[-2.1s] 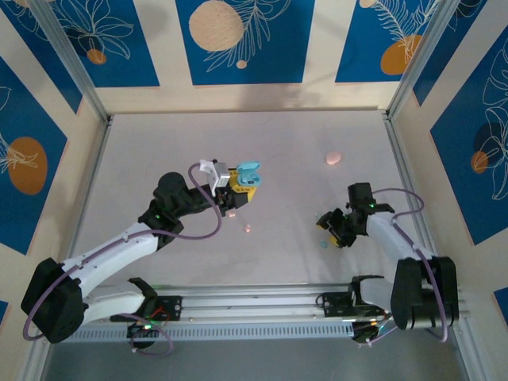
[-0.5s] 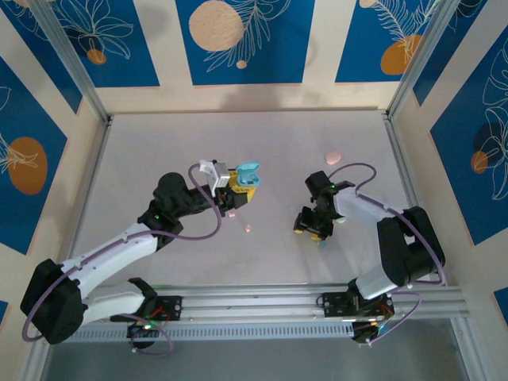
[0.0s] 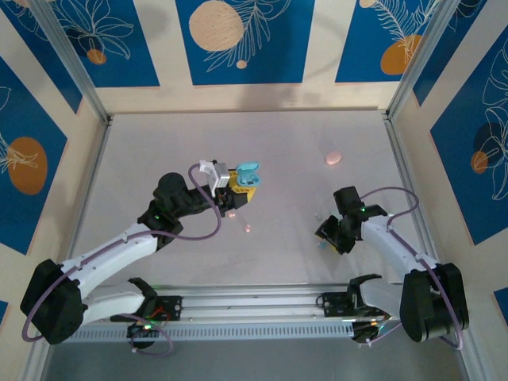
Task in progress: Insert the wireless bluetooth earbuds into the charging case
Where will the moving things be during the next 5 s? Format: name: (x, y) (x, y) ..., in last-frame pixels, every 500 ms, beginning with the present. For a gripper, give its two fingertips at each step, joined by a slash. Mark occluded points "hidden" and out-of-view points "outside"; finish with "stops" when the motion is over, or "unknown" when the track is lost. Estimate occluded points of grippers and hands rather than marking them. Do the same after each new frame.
blue charging case: (248, 175) (248, 175) (249, 175) (249, 175) (249, 175) (249, 175) (250, 176) (252, 178) (255, 181) stops
blue earbud: (323, 244) (320, 243) (316, 241) (313, 240) (310, 239) (309, 239) (301, 225) hidden hidden hidden hidden
robot's left gripper: (250, 178)/(255, 187) (250, 178)/(255, 187) (251, 178)/(255, 187) (251, 178)/(255, 187) (251, 178)/(255, 187) (251, 178)/(255, 187) (251, 179)/(255, 187) (253, 181)/(257, 190) (256, 186)/(260, 194) (258, 189)/(262, 197) (259, 190)/(263, 198)
robot's right gripper: (321, 236)/(332, 245) (315, 236)/(324, 245) (311, 235)/(319, 241) (308, 235)/(315, 240) (308, 234)/(314, 238) (307, 235)/(312, 238) (302, 224)/(307, 227) (287, 196)/(292, 198) (275, 185)/(281, 185) (269, 185)/(275, 185) (269, 183)/(274, 184)

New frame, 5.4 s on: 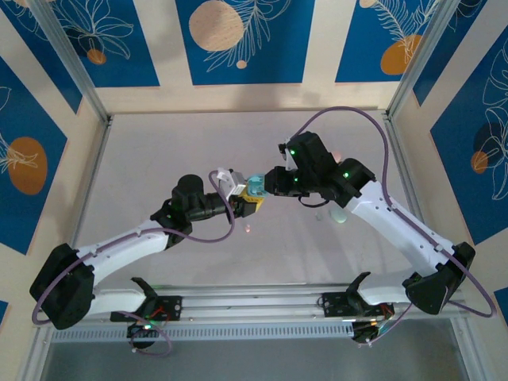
blue charging case: (257, 185) (257, 185) (257, 184) (257, 184) (258, 185) (260, 186) (260, 185) (261, 183) (262, 181) (263, 178) (266, 177)
robot's left gripper: (259, 190)/(263, 198) (259, 189)/(263, 198) (259, 188)/(263, 197) (259, 188)/(263, 197) (259, 188)/(263, 197) (262, 191)/(265, 200) (263, 188)/(266, 198) (263, 185)/(266, 194) (265, 181)/(268, 190) stops
robot's right gripper: (266, 184)/(272, 184) (266, 184)/(271, 185) (263, 187)/(269, 187) (261, 188)/(269, 188) (268, 182)/(279, 183) (273, 163)/(285, 169) (258, 170)/(271, 176) (266, 182)/(276, 187) (261, 180)/(265, 185) (262, 178)/(263, 182) (265, 177)/(266, 181)

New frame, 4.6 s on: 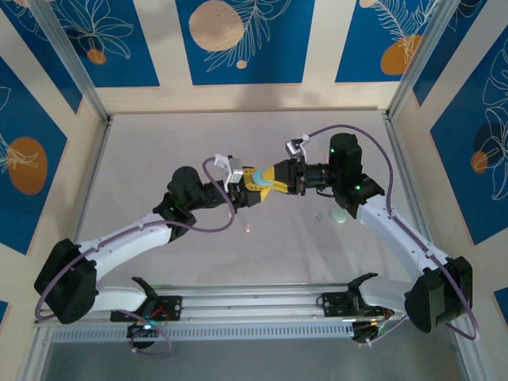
blue charging case: (263, 178) (267, 176) (271, 175) (264, 177) (251, 178) stops
robot's left gripper: (267, 178)/(270, 187) (267, 178)/(271, 193) (250, 170)/(262, 192) (220, 168)/(245, 186) (208, 169)/(234, 183) (203, 169)/(230, 182) (199, 169)/(229, 178) (211, 172)/(238, 185) (219, 175)/(244, 189) stops
robot's right gripper: (263, 177)/(264, 181) (266, 176)/(267, 180) (273, 171)/(275, 175) (264, 174)/(268, 179) (250, 174)/(254, 178) (246, 173)/(253, 180) (257, 171)/(269, 181) (326, 169)/(339, 181) (335, 188)/(348, 200) (332, 196)/(345, 207) (329, 201)/(341, 213)

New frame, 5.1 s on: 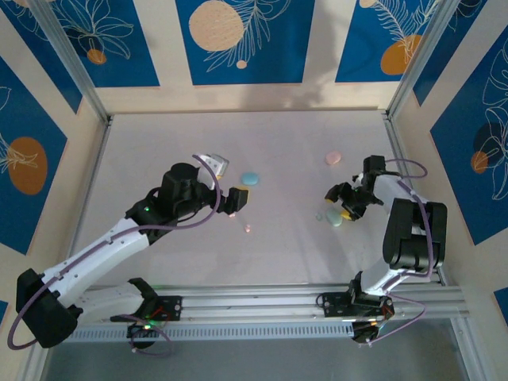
mint green charging case: (334, 217) (330, 220) (330, 220) (330, 221) (331, 222) (332, 223) (332, 223) (309, 205) (284, 194) (272, 198) (271, 195)
robot's left gripper: (222, 174)/(247, 189) (222, 175)/(247, 189) (222, 175)/(247, 189) (222, 175)/(247, 189) (222, 175)/(247, 189) (222, 175)/(247, 189) (223, 175)/(248, 189) (228, 172)/(251, 186) (244, 174)/(260, 185) (262, 183)/(268, 188) (268, 186)/(273, 190)
robot's right gripper: (327, 201)/(340, 213) (323, 209)/(338, 218) (324, 211)/(337, 219) (325, 213)/(337, 221) (325, 212)/(340, 221) (326, 219)/(338, 226) (326, 221)/(336, 227) (314, 201)/(325, 204) (275, 205)/(283, 196) (268, 204)/(274, 193) (266, 202)/(272, 191)

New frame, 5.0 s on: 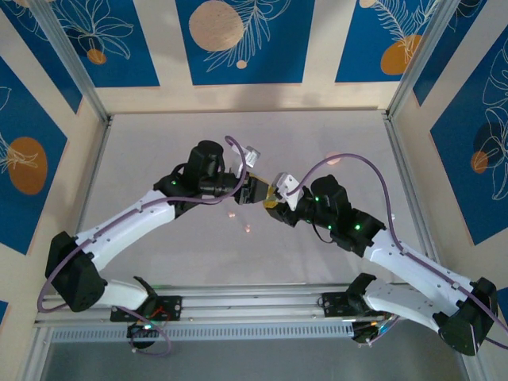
mint green charging case: (271, 195) (269, 194) (270, 193) (269, 184) (272, 175) (271, 173) (269, 173) (259, 184) (256, 187) stops
robot's left gripper: (268, 186)/(273, 190) (267, 188)/(273, 192) (267, 190)/(273, 194) (265, 181)/(269, 183) (267, 169)/(269, 170) (267, 168)/(269, 168) (254, 169)/(262, 179) (248, 180)/(254, 201) (251, 184)/(255, 202) stops
robot's right gripper: (266, 202)/(272, 191) (265, 201)/(271, 191) (265, 198)/(272, 188) (271, 199)/(284, 181) (272, 186)/(284, 168) (268, 177)/(275, 165) (272, 180)/(276, 169) (263, 192)/(261, 182) (260, 194)/(259, 184) stops

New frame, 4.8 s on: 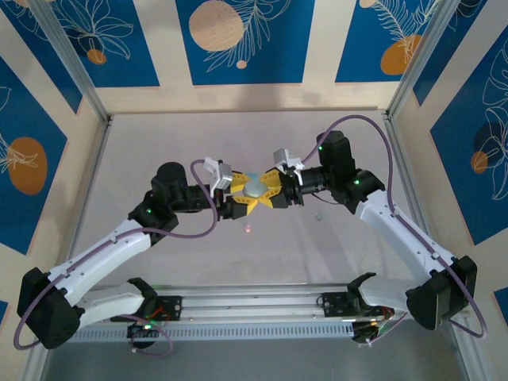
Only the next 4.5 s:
robot's right gripper: (259, 197)/(258, 187) (258, 196)/(257, 186) (258, 193)/(257, 183) (258, 194)/(257, 183) (259, 195)/(258, 185) (259, 195)/(258, 185) (260, 195)/(258, 185) (262, 193)/(261, 181) (262, 181)/(265, 170) (260, 181)/(266, 167)

